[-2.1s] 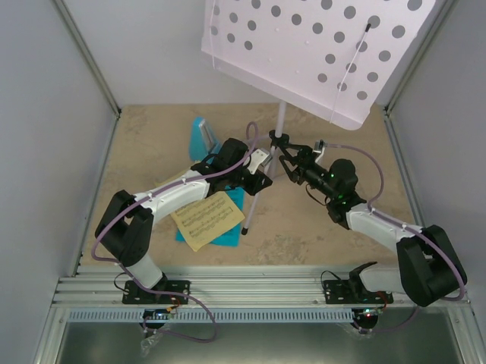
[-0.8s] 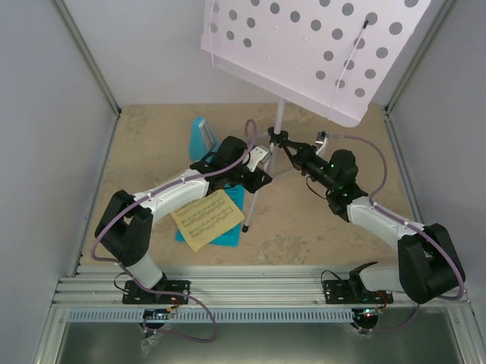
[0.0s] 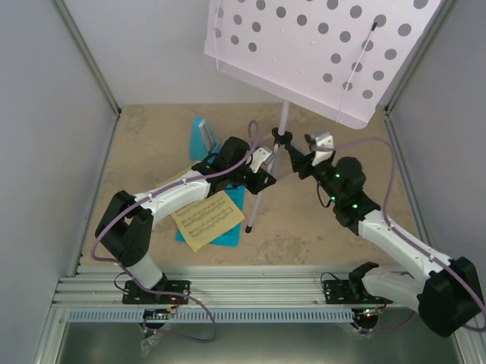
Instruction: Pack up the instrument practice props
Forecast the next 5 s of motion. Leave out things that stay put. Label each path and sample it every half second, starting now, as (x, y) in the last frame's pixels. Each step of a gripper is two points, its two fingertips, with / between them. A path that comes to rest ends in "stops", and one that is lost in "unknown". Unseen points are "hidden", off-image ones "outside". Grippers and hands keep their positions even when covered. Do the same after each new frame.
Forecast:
pale pink perforated music stand: (313, 71) (313, 71) (313, 72) (312, 73) (314, 77) (335, 95) (341, 108) (340, 128) (337, 135) (340, 132) (347, 128)
robot's left gripper: (273, 179)/(274, 181) (273, 179)/(274, 181) (273, 179)/(274, 181) (273, 178)/(275, 180) (273, 180)/(275, 182) (273, 192)/(274, 194) (288, 202)/(289, 205) (289, 203)/(297, 213) (282, 187)/(301, 209) (292, 179)/(317, 199) (301, 184)/(316, 197)
robot's right gripper: (288, 145)/(305, 136) (298, 126)/(311, 115) (285, 118)/(289, 104) (282, 104)/(285, 91) (283, 101)/(285, 95) (289, 122)/(292, 116) (294, 139)/(299, 132) (299, 164)/(304, 156) (297, 171)/(301, 163) (299, 167)/(304, 160) (303, 167)/(308, 160)

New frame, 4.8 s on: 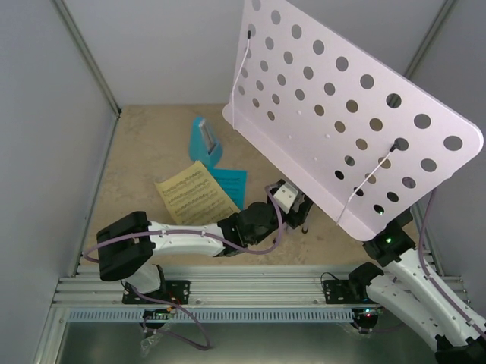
pale pink perforated music stand: (343, 129) (352, 127) (361, 122) (366, 118) (372, 113) (362, 125) (347, 142) (332, 159) (326, 165) (307, 149) (313, 156)
robot's left gripper: (299, 183)/(316, 195) (297, 182)/(320, 200) (299, 191)/(321, 211) (308, 194)/(320, 203) (310, 193)/(322, 202) (292, 198)/(302, 208) (257, 220)/(266, 230) (252, 224)/(261, 234) (254, 228)/(263, 238) (248, 220)/(259, 228) (245, 217)/(255, 226)
robot's right gripper: (301, 167)/(306, 159) (306, 167)/(311, 160) (314, 159)/(320, 154) (320, 158)/(326, 153) (322, 157)/(328, 153) (318, 155)/(324, 153) (299, 176)/(302, 176) (293, 182)/(296, 182) (296, 188)/(305, 187) (312, 186)/(324, 189) (340, 178)/(359, 188)

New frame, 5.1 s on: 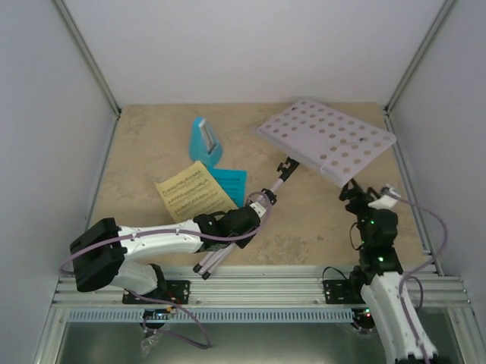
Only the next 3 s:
pale pink perforated music stand: (314, 157) (317, 172) (322, 195) stops
robot's left gripper: (243, 217)/(253, 226) (240, 215)/(248, 226) (247, 221)/(252, 233) (258, 212)/(265, 227) (274, 185)/(291, 209) (181, 150)/(207, 149) (119, 174)/(141, 157)
robot's right gripper: (349, 177)/(369, 188) (407, 165)/(434, 183) (380, 156)/(412, 163) (360, 158)/(392, 159) (335, 155)/(362, 152) (352, 154)/(377, 159) (353, 165)/(381, 168)

